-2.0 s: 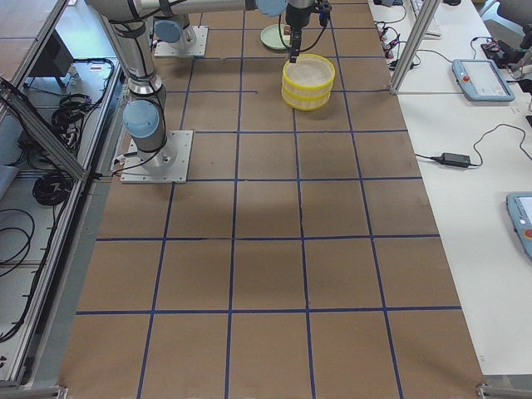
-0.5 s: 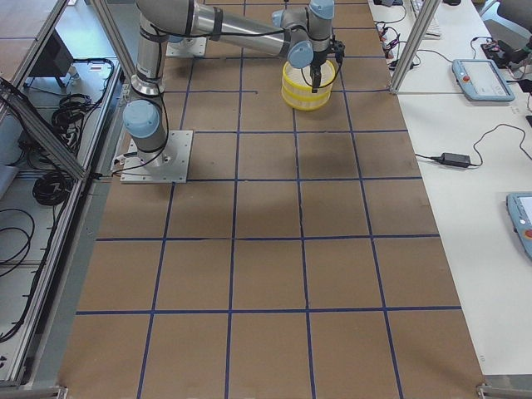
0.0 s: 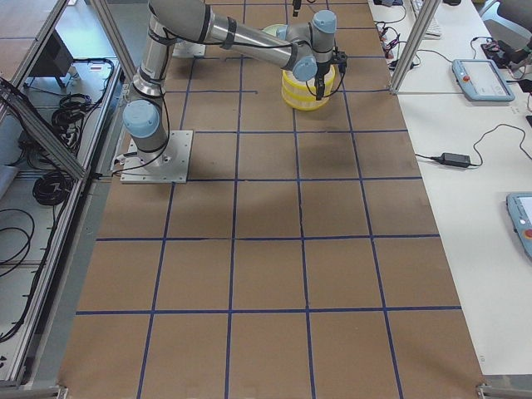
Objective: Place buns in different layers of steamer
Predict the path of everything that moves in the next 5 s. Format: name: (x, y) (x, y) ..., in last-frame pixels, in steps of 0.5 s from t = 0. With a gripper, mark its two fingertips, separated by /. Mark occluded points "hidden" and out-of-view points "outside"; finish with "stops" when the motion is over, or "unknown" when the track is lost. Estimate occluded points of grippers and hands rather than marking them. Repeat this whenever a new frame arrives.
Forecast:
yellow steamer layer with white liner: (308, 76) (309, 73) (310, 70) (304, 61) (293, 51) stops
robot's left gripper: (294, 5)/(295, 14) (294, 8)/(295, 17) (295, 7)/(295, 17) (297, 21)/(297, 31) (290, 30)/(290, 39) (286, 36)/(286, 40) (299, 30)/(299, 31) (308, 48)/(308, 49) (310, 69)/(312, 70) stops
robot's right gripper: (317, 84)/(319, 99) (316, 94)/(316, 96) (314, 87)/(314, 89) (307, 75)/(307, 76) (293, 68)/(293, 69) stops

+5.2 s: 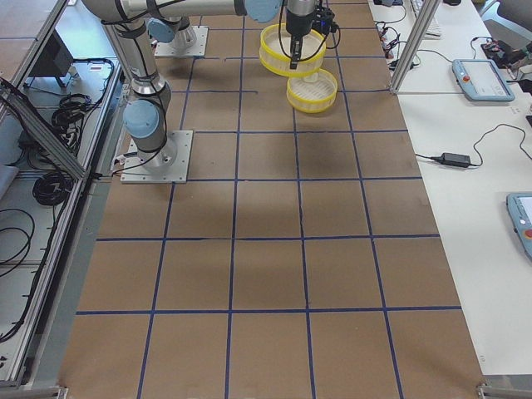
yellow steamer layer with white liner: (293, 50) (293, 51) (301, 58) (310, 67) (316, 74) (315, 77) stops
robot's left gripper: (310, 64)/(315, 67) (308, 33)/(312, 40) outside/(300, 9) outside/(297, 4) outside/(296, 6) outside/(296, 9) outside/(296, 9) outside/(296, 10) outside/(295, 8) (292, 4)/(291, 14) (289, 10)/(287, 20)
robot's right gripper: (293, 66)/(293, 68) (293, 67)/(293, 68) (297, 67)/(297, 69) (310, 77)/(310, 78) (315, 88)/(315, 89) (314, 90)/(314, 92) (312, 92)/(311, 94) (314, 87)/(313, 95) (307, 60)/(306, 76) (291, 52)/(289, 69) (291, 53)/(289, 69)

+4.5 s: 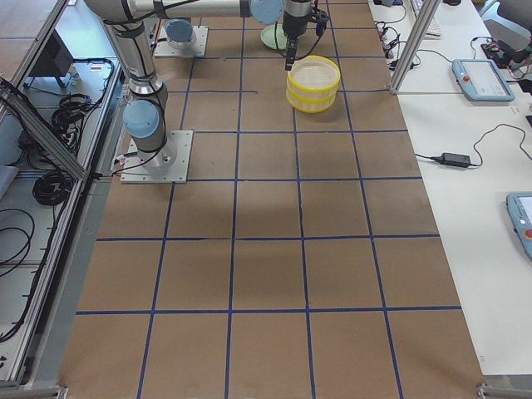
robot's left gripper: (292, 4)/(291, 14) (289, 10)/(287, 20) (289, 19)/(285, 28) (285, 25)/(281, 33) (284, 28)/(281, 32) (286, 27)/(286, 28) (302, 26)/(302, 27) (308, 42)/(308, 43) (311, 57)/(312, 57) (311, 50)/(316, 51) (310, 38)/(316, 39)

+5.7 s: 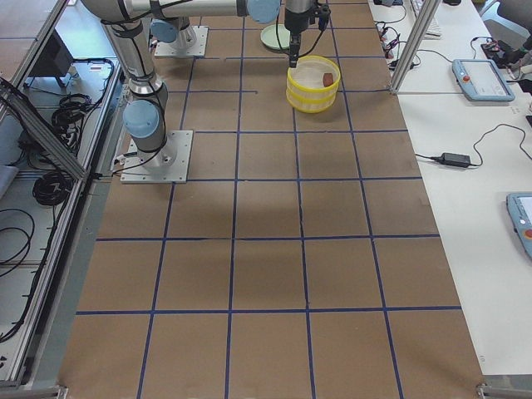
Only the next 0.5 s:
robot's left gripper: (306, 21)/(313, 24) (297, 7)/(301, 14)

